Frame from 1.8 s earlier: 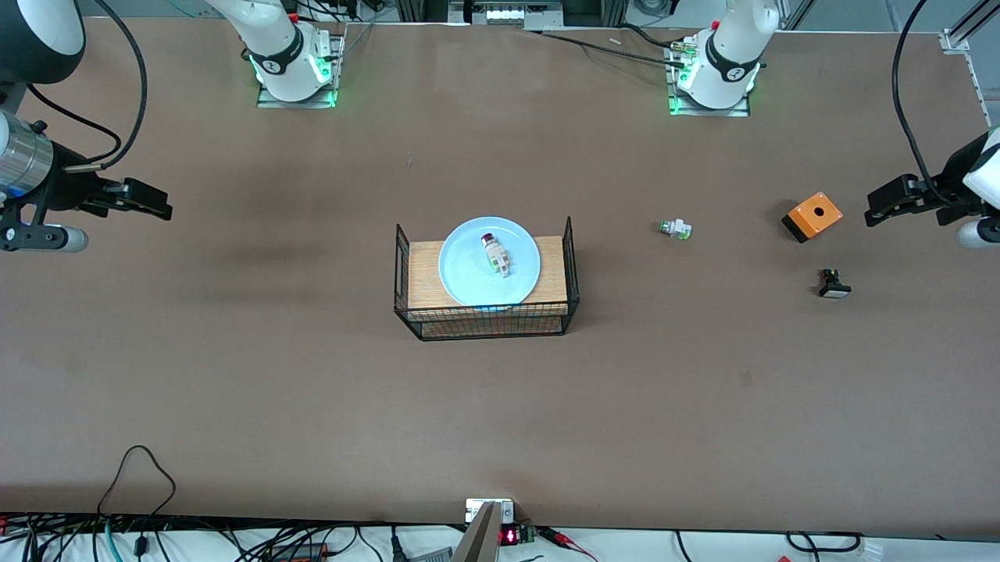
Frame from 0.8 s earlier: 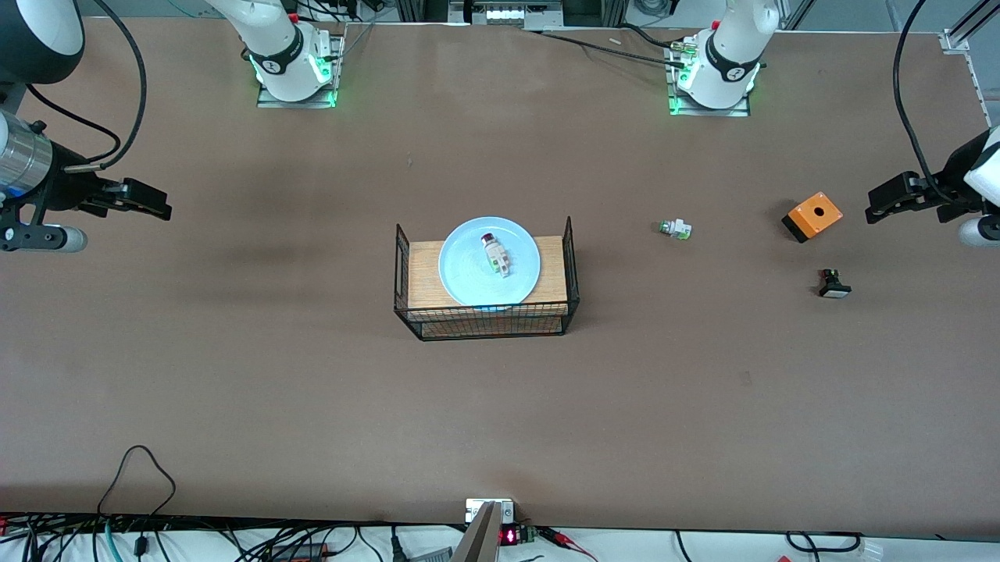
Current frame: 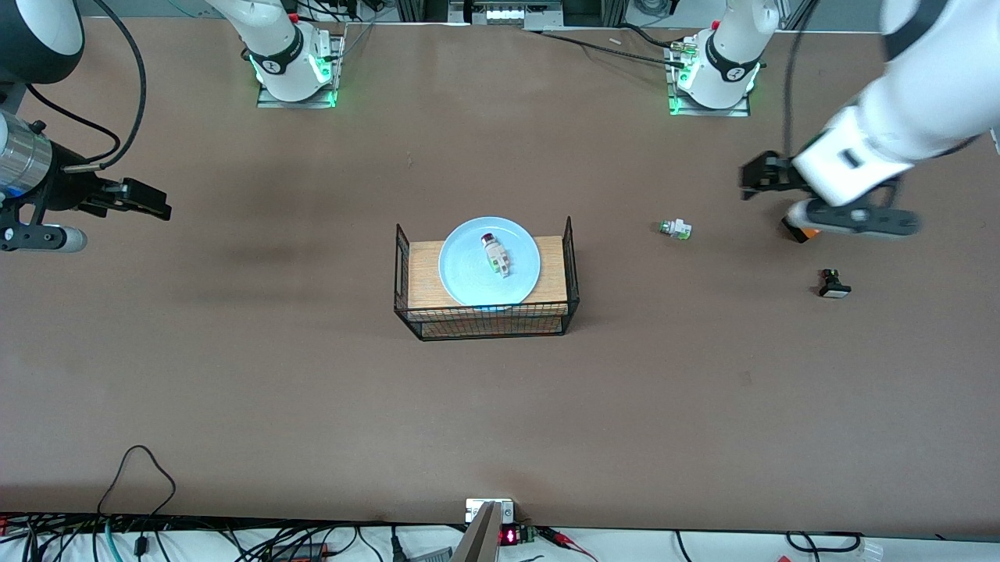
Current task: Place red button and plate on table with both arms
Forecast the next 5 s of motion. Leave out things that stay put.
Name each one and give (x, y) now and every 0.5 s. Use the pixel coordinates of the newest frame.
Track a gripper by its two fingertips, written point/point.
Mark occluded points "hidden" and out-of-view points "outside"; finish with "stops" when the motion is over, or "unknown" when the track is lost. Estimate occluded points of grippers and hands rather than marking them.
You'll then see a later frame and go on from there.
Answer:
red-capped push button: (495, 254) (495, 254) (495, 254) hidden hidden hidden hidden hidden hidden hidden (686, 251)
robot's left gripper: (743, 194)/(804, 202) (612, 188)/(668, 191) (537, 209)/(591, 209) (494, 233)/(545, 226) (480, 254)/(528, 244) (479, 266)/(526, 256) (475, 263)/(518, 254) (487, 263)/(503, 260) (488, 254)/(505, 250) (517, 224)/(537, 222) (668, 260)/(691, 260)
robot's right gripper: (107, 211)/(165, 214) (108, 212)/(166, 216) (110, 212)/(168, 215) (111, 212)/(169, 215) (111, 212)/(169, 215) (111, 212)/(169, 215) (116, 216)/(173, 219) (117, 216)/(174, 219) (132, 215)/(185, 219) (190, 201)/(238, 220) (272, 210)/(317, 232)

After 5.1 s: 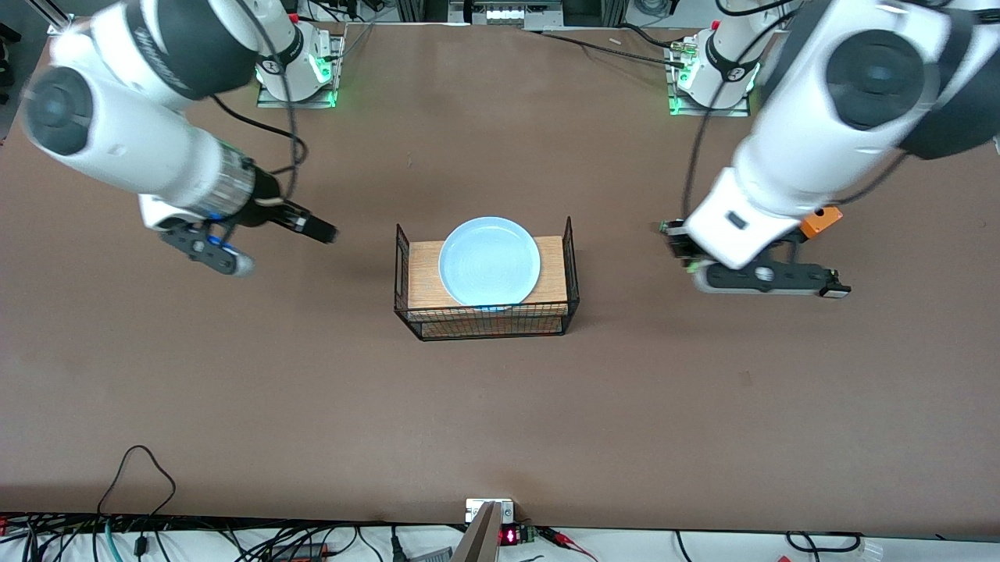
red-capped push button: (686, 251) (795, 263) (835, 265) (811, 264) (786, 263) (767, 261) (753, 259) stops
light blue plate: (489, 262) (489, 262) (489, 262) (489, 262) (489, 262) (490, 263) (494, 265) (498, 262) (498, 252) (496, 237) (491, 219)
robot's left gripper: (682, 260)/(705, 261) (783, 263)/(806, 265) (823, 263)/(845, 265) (813, 263)/(832, 265) (776, 265)/(793, 267) (757, 264)/(772, 265) (743, 263)/(757, 265) (735, 265)/(767, 269) (768, 269)/(815, 273) (821, 268)/(879, 273) (831, 267)/(894, 273)
robot's right gripper: (285, 213)/(329, 236) (377, 211)/(415, 240) (409, 213)/(448, 241) (437, 221)/(470, 253) (437, 232)/(469, 264) (443, 235)/(472, 260) (451, 239)/(469, 254) (466, 235)/(468, 237) (464, 225)/(466, 227) (460, 206)/(461, 207) (457, 185)/(458, 186)

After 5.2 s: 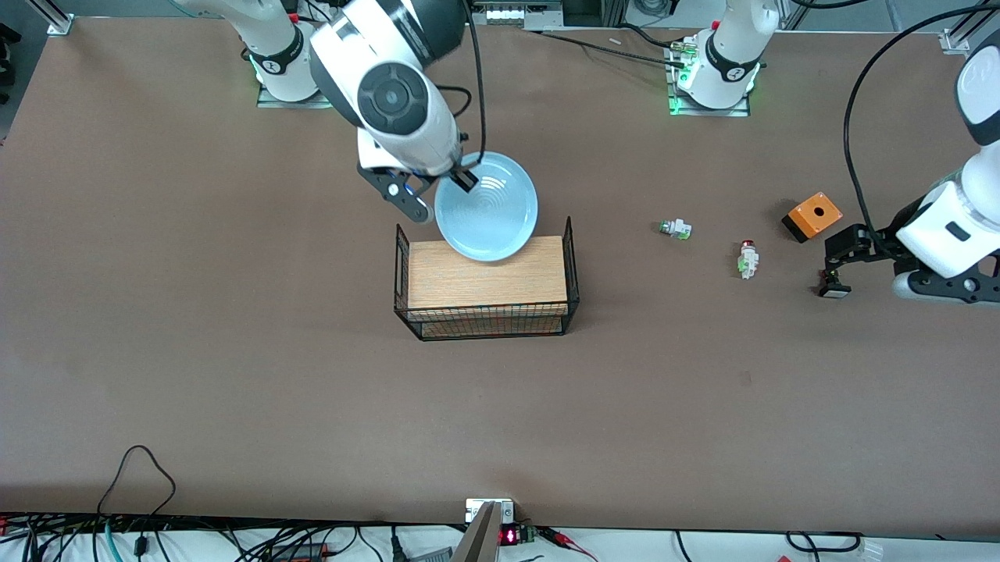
light blue plate: (486, 206) (437, 162) (351, 165) (306, 200) (261, 235) (224, 267) (227, 286) (231, 302) (236, 306) (244, 309) (244, 309)
robot's left gripper: (830, 265)/(893, 271) (848, 237)/(913, 237) (865, 219)/(932, 218) (861, 228)/(925, 228) (859, 229)/(924, 229) (856, 221)/(920, 222) (855, 220)/(919, 221) (859, 229)/(924, 230) (856, 230)/(920, 231) stops
robot's right gripper: (449, 170)/(451, 171) (397, 121)/(398, 122) (292, 138)/(294, 139) (199, 179)/(201, 179) (176, 227)/(177, 227) (181, 270)/(182, 270) (186, 297)/(187, 296) (191, 307)/(192, 307) (196, 310)/(198, 310) (196, 318)/(206, 317) (176, 323)/(188, 320)

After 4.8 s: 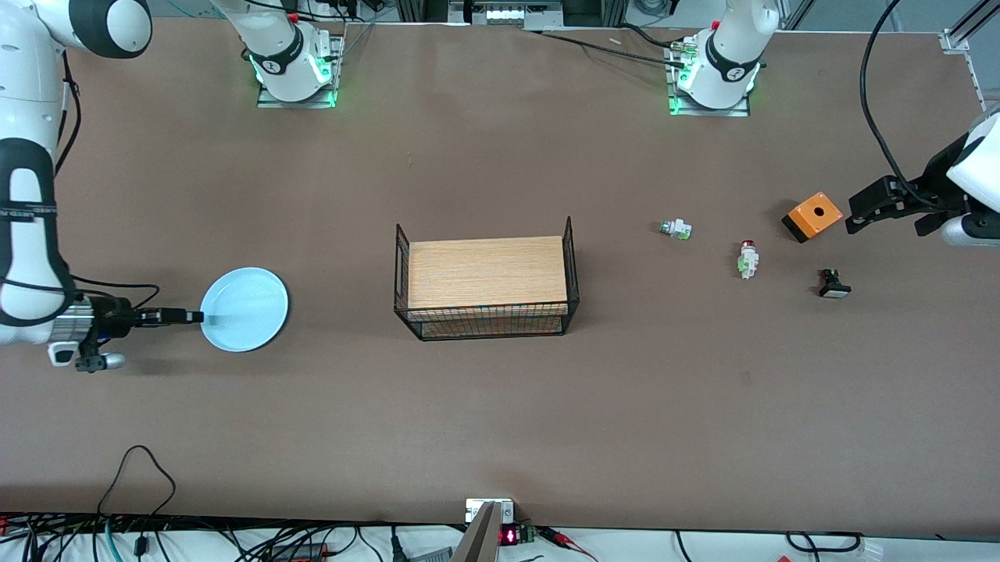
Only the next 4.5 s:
robot's right gripper: (191, 318)/(202, 317) (139, 337)/(158, 330) (107, 344)/(144, 330) (104, 337)/(151, 318) (90, 293)/(146, 278) (80, 251)/(139, 245) (95, 221)/(158, 214) (101, 192)/(162, 185) (97, 185)/(159, 179) (95, 170)/(157, 164)

